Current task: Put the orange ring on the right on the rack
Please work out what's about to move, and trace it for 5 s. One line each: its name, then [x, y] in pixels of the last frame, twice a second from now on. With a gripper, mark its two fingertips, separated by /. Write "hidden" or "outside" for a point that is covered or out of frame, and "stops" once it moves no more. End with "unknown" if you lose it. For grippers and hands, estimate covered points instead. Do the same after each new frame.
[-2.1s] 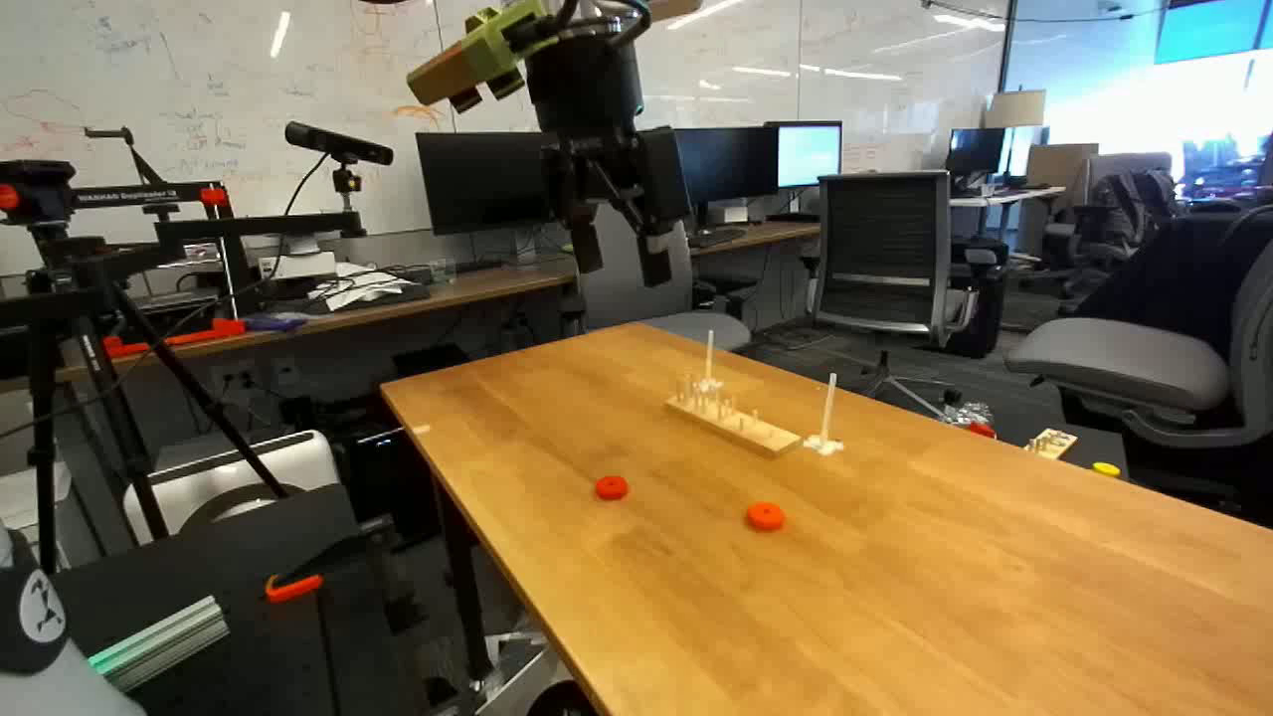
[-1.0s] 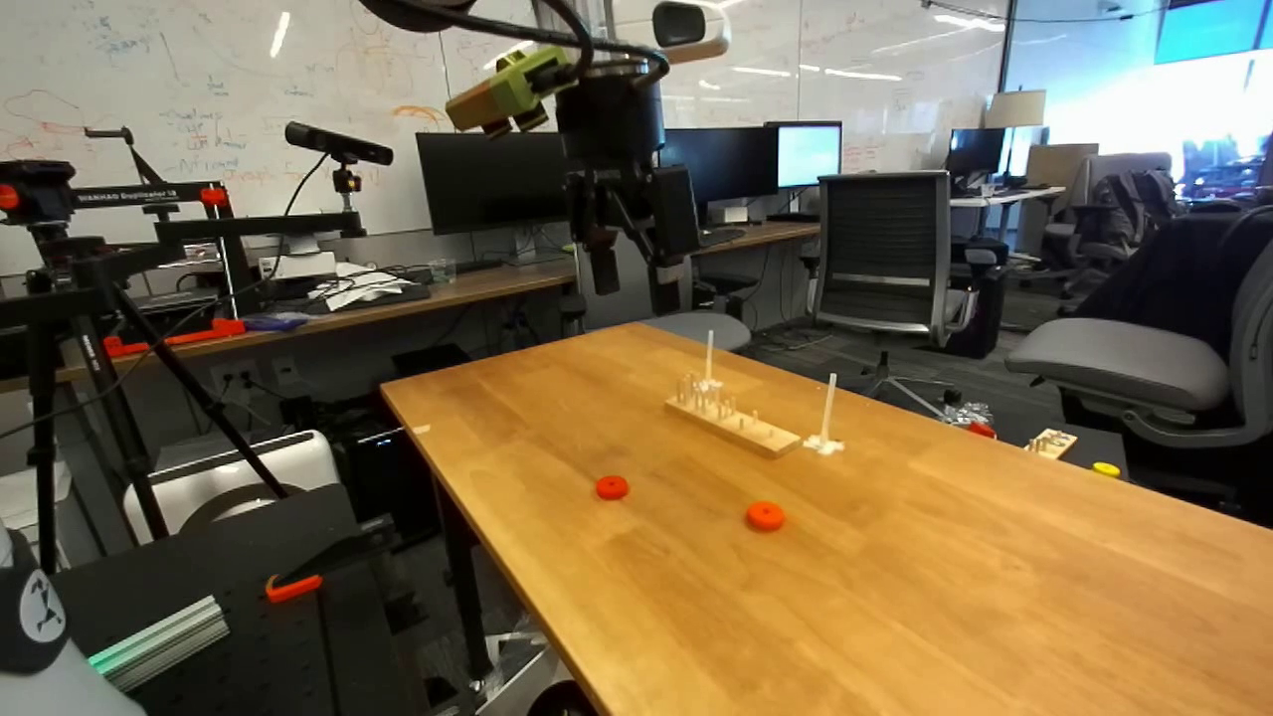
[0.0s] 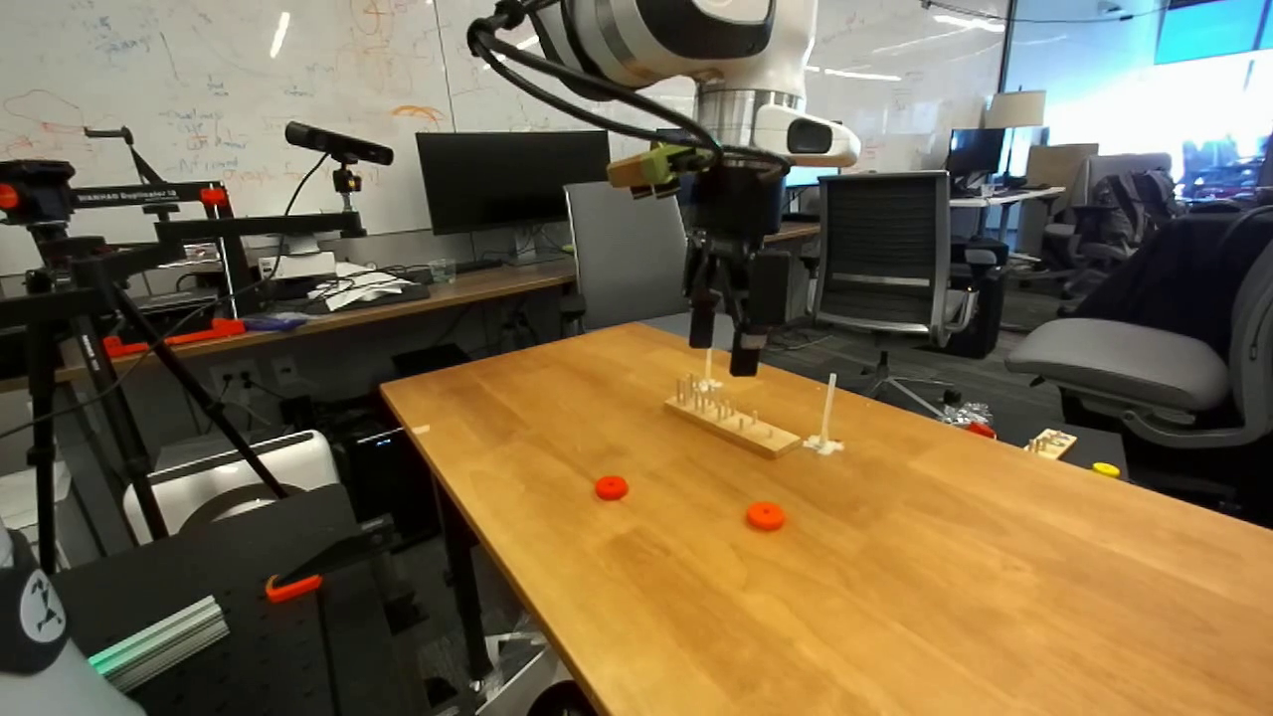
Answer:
gripper: [744, 375]/[703, 350] [772, 390]/[708, 381] [782, 393]/[709, 394] [794, 373]/[711, 385] [729, 401]/[645, 397] [713, 416]/[629, 408] [702, 414]/[624, 397] [743, 433]/[665, 412] [770, 469]/[693, 442] [759, 471]/[682, 444] [781, 473]/[704, 445]

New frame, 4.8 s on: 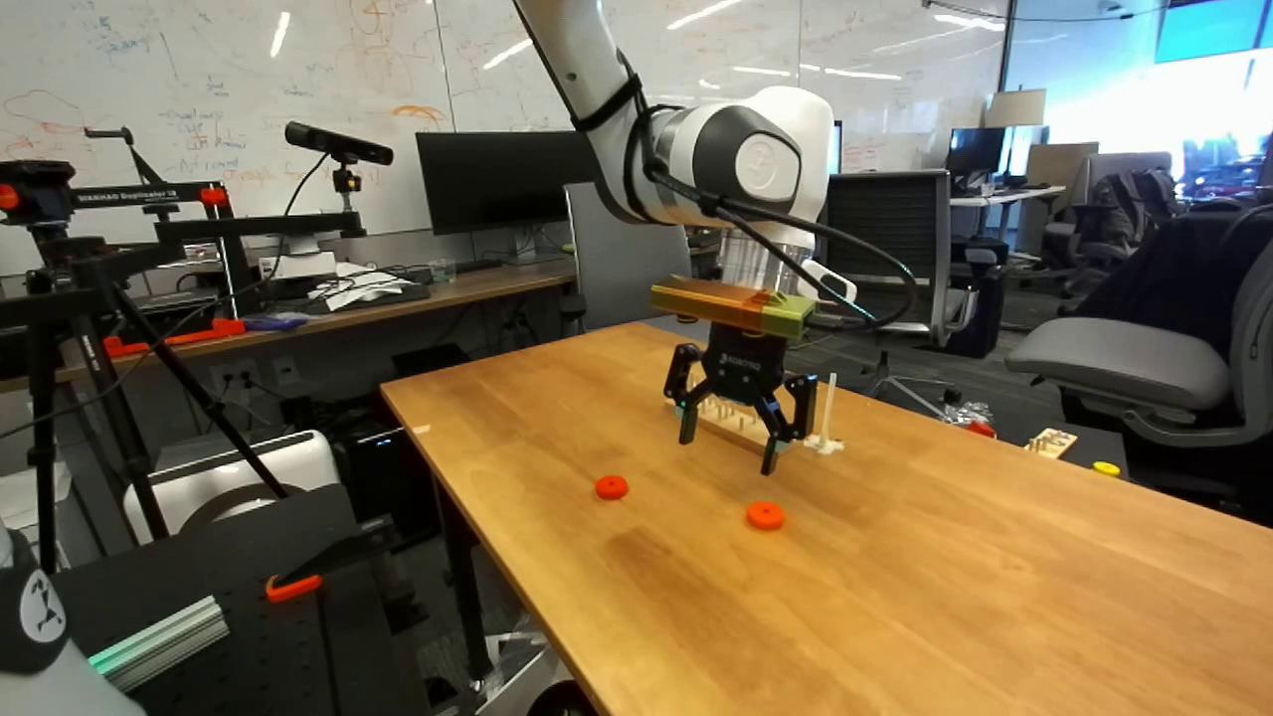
orange ring: [766, 515] [766, 515] [766, 515] [768, 516] [777, 512] [753, 462] [732, 416] [731, 403] [732, 393] [739, 405] [742, 411]
gripper: [765, 473]/[688, 446] [803, 487]/[726, 457] [811, 528]/[737, 493] [810, 538]/[758, 512] [799, 529]/[765, 511] [779, 477]/[748, 461] [748, 424]/[721, 411] [736, 400]/[712, 388] [748, 400]/[724, 389] [755, 413]/[732, 401] [757, 420]/[735, 408]

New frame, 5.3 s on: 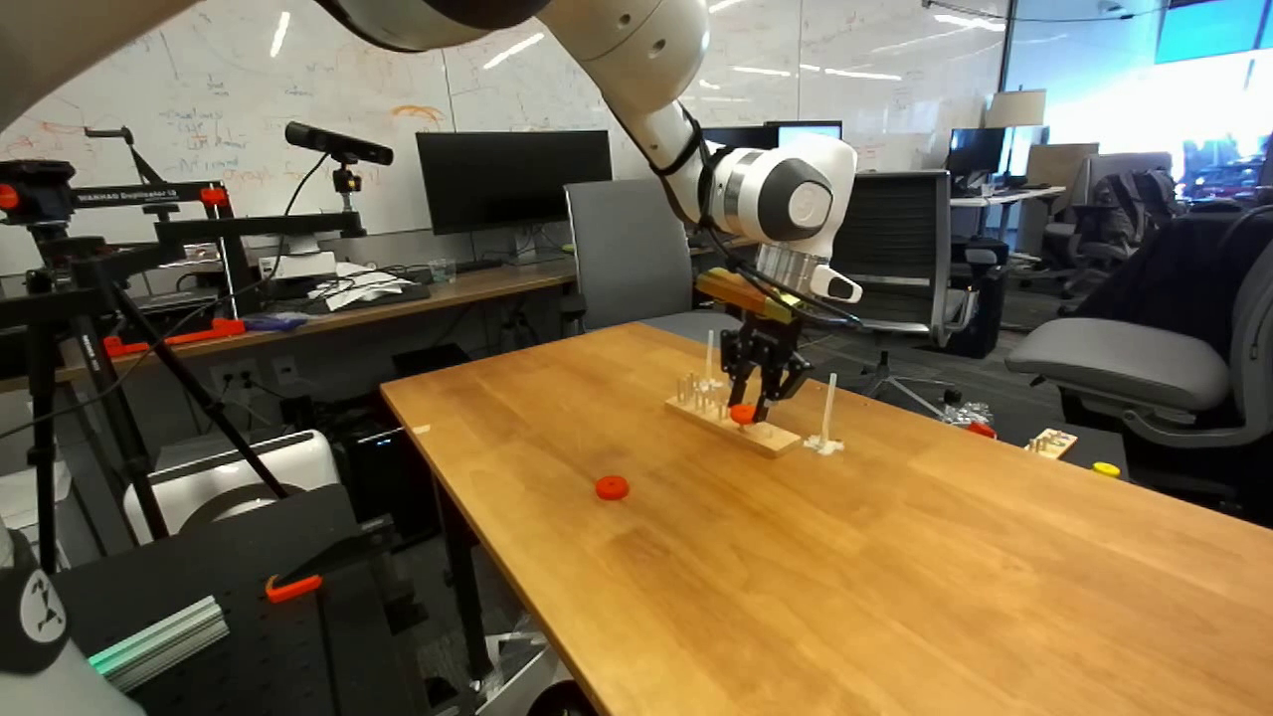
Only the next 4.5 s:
orange ring: [744, 414] [743, 414] [740, 419] [744, 416] [770, 388] [771, 418] [771, 448] [772, 459] stops
wooden peg rack: [730, 420] [730, 420] [728, 420] [733, 409] [756, 378] [755, 409] [754, 441] [754, 453] stops
gripper: [758, 422]/[736, 410] [760, 422]/[738, 410] [753, 427]/[731, 415] [757, 435]/[722, 415] [795, 398]/[751, 376] [802, 372]/[760, 350] [753, 419]/[749, 417] [756, 412]/[755, 411] [779, 349]/[778, 349] [776, 328]/[749, 316]

